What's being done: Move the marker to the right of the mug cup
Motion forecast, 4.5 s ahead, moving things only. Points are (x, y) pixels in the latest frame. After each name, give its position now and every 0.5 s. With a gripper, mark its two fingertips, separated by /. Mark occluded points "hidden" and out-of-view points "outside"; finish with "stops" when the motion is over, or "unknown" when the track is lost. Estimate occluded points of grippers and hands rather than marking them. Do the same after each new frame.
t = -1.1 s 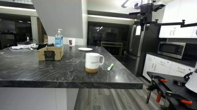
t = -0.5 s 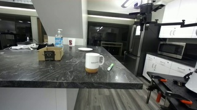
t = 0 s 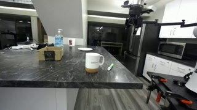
green and white marker: (110, 67) (110, 67) (110, 67) (110, 67) (110, 67) (109, 66) (106, 63) (101, 59) (99, 59) (97, 60)
gripper: (127, 33)/(134, 34) (115, 43)/(125, 47) (105, 56)/(117, 60) (102, 61)/(113, 64) (104, 64)/(113, 66) (107, 66)/(111, 67) (106, 63)/(108, 63) (100, 59)/(102, 59) (95, 60)/(97, 60) (93, 55)/(98, 57)

